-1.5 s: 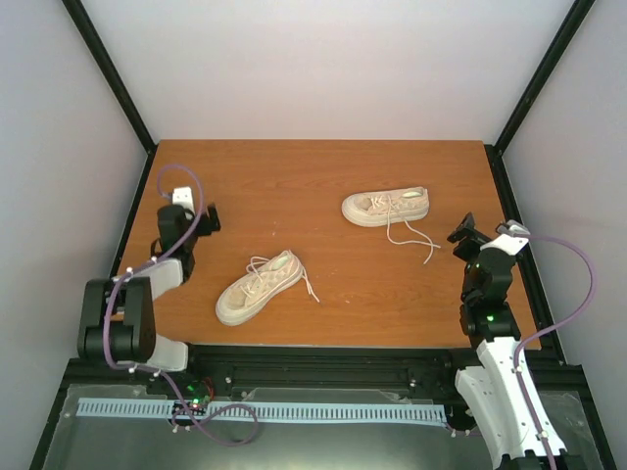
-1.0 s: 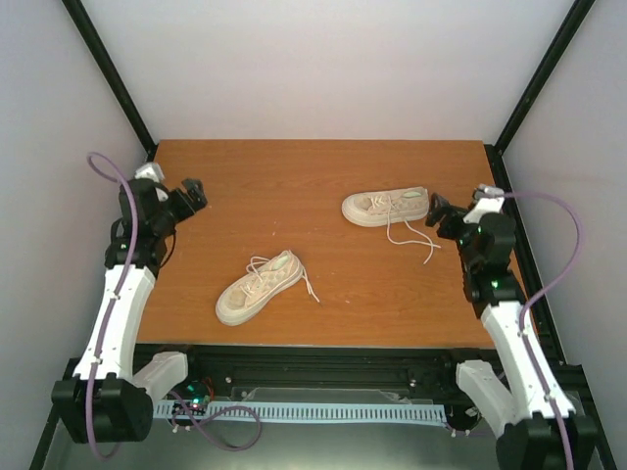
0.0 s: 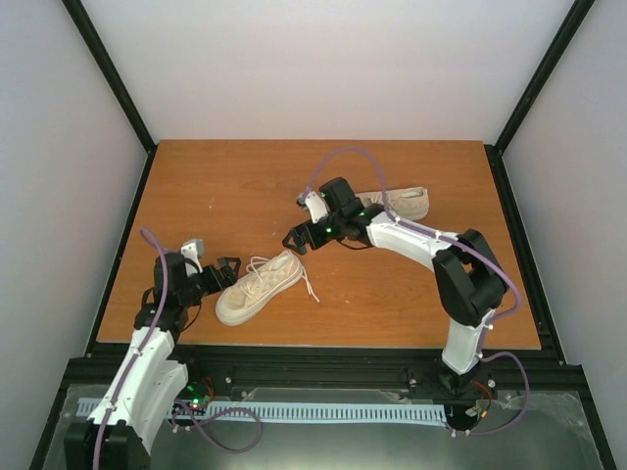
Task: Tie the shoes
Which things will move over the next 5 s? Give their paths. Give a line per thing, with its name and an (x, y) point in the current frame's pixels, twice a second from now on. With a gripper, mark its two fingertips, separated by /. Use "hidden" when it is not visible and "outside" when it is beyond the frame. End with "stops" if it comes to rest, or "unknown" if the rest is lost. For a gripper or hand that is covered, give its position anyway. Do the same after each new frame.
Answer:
beige lace-up sneaker: (260, 288) (258, 291) (257, 295) (256, 298) (255, 300) (254, 302) (269, 297) (305, 292) (322, 293) stops
robot's left gripper: (212, 270)/(239, 260) (216, 271)/(242, 262) (220, 274)/(245, 266) (220, 277)/(245, 268) (219, 279)/(245, 269) (219, 279)/(244, 269) (219, 279)/(244, 270) (227, 279)/(251, 272) (268, 293)/(297, 299) (295, 302)/(327, 312) (300, 284)/(334, 293)
robot's right gripper: (283, 245)/(306, 231) (276, 276)/(291, 263) (289, 300)/(303, 285) (281, 279)/(300, 259) (265, 303)/(280, 277) (263, 300)/(273, 280) (278, 282)/(279, 282) (334, 286)/(337, 285) (348, 276)/(383, 270) (345, 307)/(373, 298) (326, 322)/(346, 310)

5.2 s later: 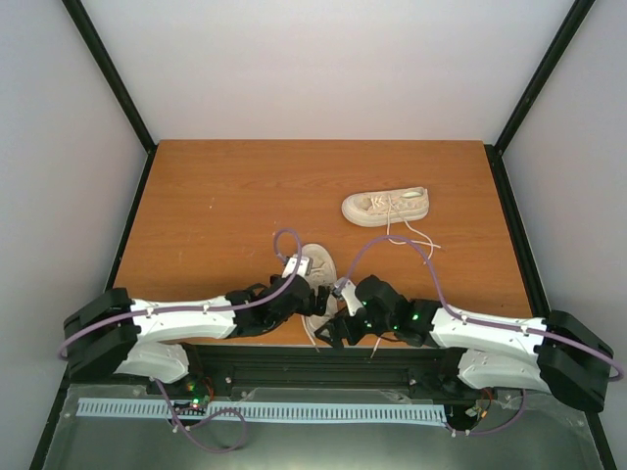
beige lace-up sneaker: (319, 290) (318, 290) (322, 292) (323, 293) (322, 294) (323, 291) (324, 273) (326, 254) (330, 244) (334, 242) (335, 243)
robot's left gripper: (295, 279)/(329, 287) (277, 286)/(310, 291) (292, 298)/(324, 305) (304, 298)/(338, 305) (297, 299)/(330, 305) (302, 306)/(328, 313) (302, 303)/(305, 304) (295, 266)/(298, 266) (294, 246)/(296, 247) (297, 241)/(300, 241) (299, 242)/(301, 243)
robot's right gripper: (316, 333)/(336, 316) (347, 285)/(376, 273) (361, 293)/(387, 288) (356, 304)/(382, 298) (342, 308)/(368, 298) (352, 298)/(379, 291) (344, 301)/(367, 293) (337, 297)/(357, 284) (335, 292)/(356, 278) (330, 292)/(349, 277) (335, 279)/(342, 274)

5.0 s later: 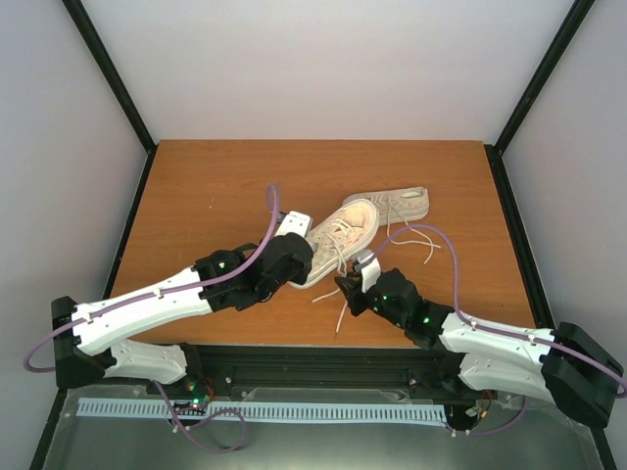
beige lace-up sneaker: (335, 243) (330, 261) (331, 279) (336, 291) stops
robot's left gripper: (299, 242)/(301, 243) (289, 252)/(292, 253) (307, 281)/(309, 282) (293, 284)/(328, 294) (308, 301)/(339, 314) (309, 287)/(340, 301) (319, 253)/(347, 275) (323, 231)/(352, 241) (304, 229)/(336, 237) (304, 226)/(336, 232) (295, 210)/(328, 219)
robot's right gripper: (336, 278)/(342, 274) (346, 250)/(347, 250) (338, 260)/(339, 259) (356, 271)/(359, 270) (358, 282)/(393, 277) (361, 287)/(388, 284) (355, 284)/(378, 282) (373, 278)/(395, 280) (366, 294)/(386, 298) (364, 289)/(365, 289) (361, 263)/(362, 263)

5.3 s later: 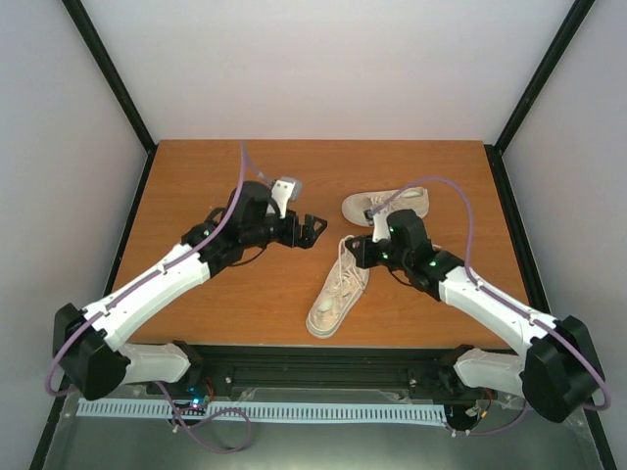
robot's left gripper: (294, 214)/(325, 223) (306, 256)/(329, 269) (300, 252)/(323, 258) (272, 253)/(303, 255) (261, 247)/(294, 247) (234, 245)/(268, 239) (226, 246)/(260, 238) (229, 246)/(263, 239) (242, 247)/(274, 244) (233, 244)/(267, 239) (234, 244)/(267, 240)
robot's right gripper: (347, 243)/(347, 243) (326, 234)/(331, 232) (339, 245)/(363, 242) (327, 274)/(340, 267) (322, 274)/(337, 263) (310, 264)/(322, 255) (304, 266)/(313, 260) (323, 255)/(324, 255) (329, 263)/(339, 258) (306, 260)/(316, 255) (309, 259)/(311, 259)

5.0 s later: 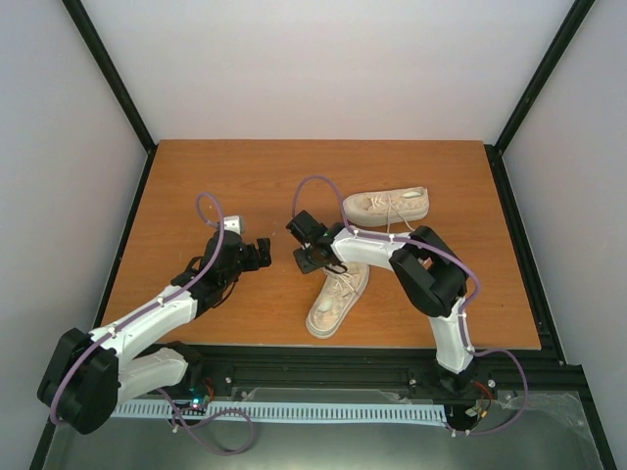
robot's left gripper: (234, 244)/(267, 240) (255, 246)/(286, 247) (305, 252)/(330, 259) (316, 264)/(335, 264) (330, 265)/(333, 265) (316, 257)/(317, 257) (311, 253)/(312, 253) (323, 254)/(324, 254) (332, 252)/(333, 252) (335, 257)/(335, 257) (335, 258)/(335, 259)
robot's right gripper: (309, 259)/(310, 259) (347, 238)/(348, 238) (395, 275)/(396, 275) (395, 285)/(396, 285) (391, 281)/(392, 281) (359, 244)/(360, 244) (306, 224)/(307, 224) (302, 219)/(313, 216) (353, 243)/(376, 239) (343, 264)/(356, 258) (326, 257)/(335, 249)

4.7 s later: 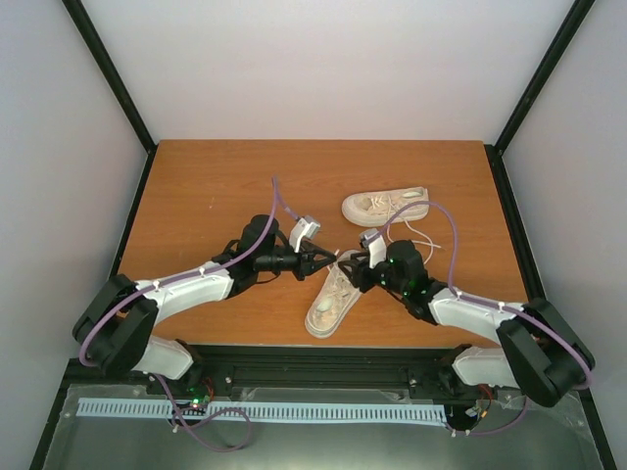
robot's left gripper: (335, 258)/(335, 258) (335, 258)/(335, 259) (327, 253)/(341, 264) (333, 258)/(345, 264) (334, 268)/(348, 273) (333, 270)/(341, 272) (347, 268)/(349, 269) (351, 274)/(357, 276) (355, 276)/(364, 277) (359, 273)/(365, 273) (355, 271)/(360, 272)
robot's right gripper: (339, 264)/(350, 257) (324, 256)/(329, 252) (351, 235)/(352, 235) (380, 253)/(381, 252) (384, 254)/(385, 254) (387, 252)/(388, 252) stops

